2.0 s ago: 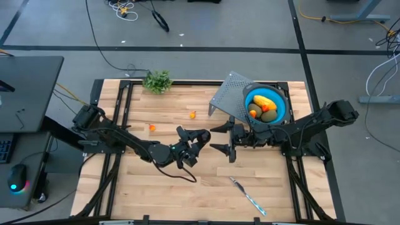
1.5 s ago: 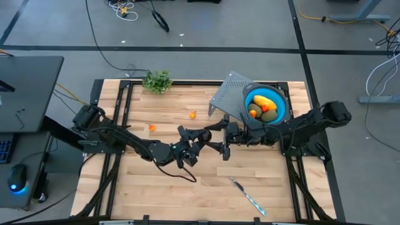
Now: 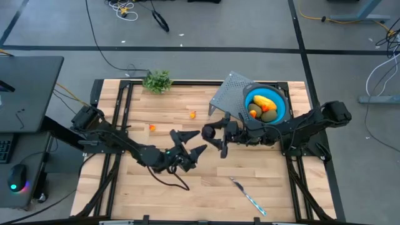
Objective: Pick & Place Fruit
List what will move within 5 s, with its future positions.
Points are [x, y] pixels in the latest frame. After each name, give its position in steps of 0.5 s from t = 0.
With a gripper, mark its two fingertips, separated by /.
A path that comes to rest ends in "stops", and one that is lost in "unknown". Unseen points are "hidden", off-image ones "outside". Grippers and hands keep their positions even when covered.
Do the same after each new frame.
dark round fruit: [208, 133] [226, 126] [244, 119] [262, 112] [262, 114] stops
robot's left gripper: [200, 132]/[207, 145] [200, 123]/[208, 138] [212, 132]/[213, 149] [209, 128]/[210, 145] [199, 123]/[199, 140] [182, 111]/[186, 125] [158, 109]/[168, 117] [147, 119]/[158, 125] [146, 122]/[158, 128] [147, 122]/[157, 127] [150, 124]/[158, 128]
robot's right gripper: [203, 136]/[205, 124] [222, 113]/[228, 103] [247, 110]/[253, 100] [251, 107]/[260, 96] [240, 120]/[243, 106] [229, 135]/[230, 121] [227, 138]/[227, 122] [225, 136]/[225, 119] stops

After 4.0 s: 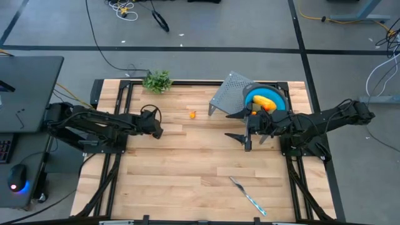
robot's left gripper: [146, 122]/[158, 128] [147, 122]/[157, 127] [150, 124]/[158, 128] [151, 123]/[156, 126] [153, 124]/[156, 126] [158, 128]/[161, 131] [159, 127]/[164, 131] [160, 125]/[167, 131] [161, 120]/[169, 127] stops

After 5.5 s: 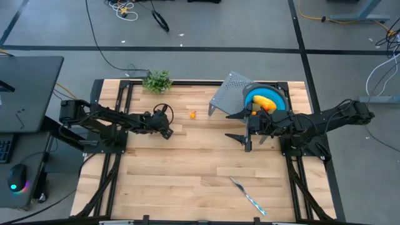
small orange fruit: hidden hidden hidden hidden [199, 136] [200, 135] [205, 137] [208, 141] stops
robot's left gripper: [162, 121]/[167, 126] [163, 123]/[167, 126] [174, 126]/[178, 130] [199, 136]/[200, 141] [203, 135]/[203, 141] [203, 132]/[203, 138] [209, 135]/[208, 140] [213, 138]/[212, 144] [213, 138]/[212, 144] [212, 139]/[212, 145] [213, 138]/[212, 148]
robot's right gripper: [224, 134]/[225, 117] [224, 134]/[225, 117] [224, 134]/[225, 117] [225, 152]/[221, 135] [214, 153]/[214, 136] [205, 148]/[208, 132] [201, 148]/[203, 132] [201, 147]/[205, 132] [202, 144]/[204, 135] stops

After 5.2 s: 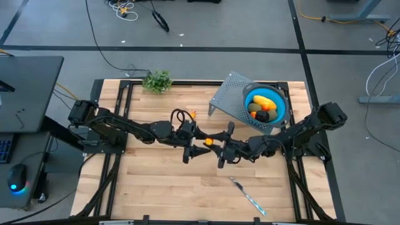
small orange fruit: [209, 141] [219, 126] [226, 121] [248, 105] [255, 98] [252, 100] stops
robot's left gripper: [213, 139]/[211, 151] [208, 132]/[208, 147] [207, 131]/[207, 146] [206, 130]/[207, 145] [205, 129]/[207, 144] [203, 129]/[206, 144] [201, 122]/[203, 137] [192, 106]/[198, 117] [190, 105]/[197, 114] [188, 107]/[197, 115] [186, 109]/[195, 116]
robot's right gripper: [203, 143]/[205, 137] [214, 126]/[218, 121] [220, 121]/[224, 114] [244, 106]/[247, 100] [249, 99]/[255, 92] [241, 108]/[244, 97] [232, 128]/[233, 116] [228, 143]/[230, 131] [225, 143]/[226, 131] stops

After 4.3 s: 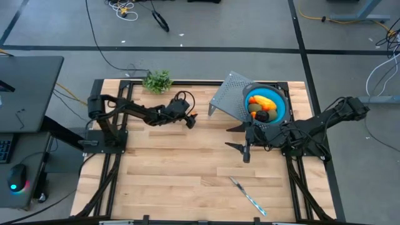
small orange fruit: [193, 115] [192, 114] [191, 113] [191, 113] [191, 113] [192, 113] [194, 114] [202, 124] [205, 130] [205, 134] [205, 135]
robot's left gripper: [189, 106]/[197, 115] [187, 109]/[195, 117] [186, 109]/[195, 116] [187, 107]/[195, 115] [189, 108]/[196, 116] [191, 112]/[196, 118] [192, 112]/[194, 116] [202, 122]/[203, 127] [204, 130]/[204, 135] [205, 133]/[205, 138] [205, 135]/[205, 140]
robot's right gripper: [225, 143]/[226, 130] [225, 143]/[226, 130] [225, 143]/[226, 130] [225, 143]/[226, 130] [225, 143]/[226, 130] [225, 143]/[226, 130] [225, 143]/[226, 130] [221, 149]/[221, 136] [211, 147]/[212, 135] [209, 145]/[211, 134] [207, 146]/[209, 132]

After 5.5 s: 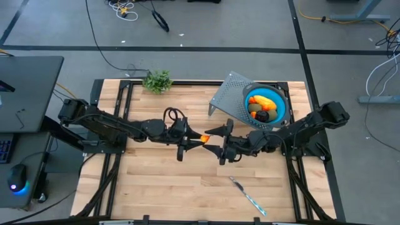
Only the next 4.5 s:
small orange fruit: [204, 138] [204, 140] [204, 142] [204, 145] [204, 148] [204, 152] [189, 143] [182, 134] [185, 130] [190, 128]
robot's left gripper: [205, 138]/[205, 143] [205, 139]/[204, 144] [204, 142]/[204, 147] [204, 142]/[204, 147] [205, 139]/[204, 148] [203, 136]/[201, 149] [194, 133]/[196, 146] [175, 118]/[182, 127] [184, 123]/[190, 133] [187, 124]/[193, 132]
robot's right gripper: [202, 145]/[205, 132] [202, 148]/[203, 136] [202, 150]/[202, 139] [202, 149]/[202, 140] [202, 148]/[202, 140] [204, 142]/[206, 134] [207, 146]/[208, 138] stops

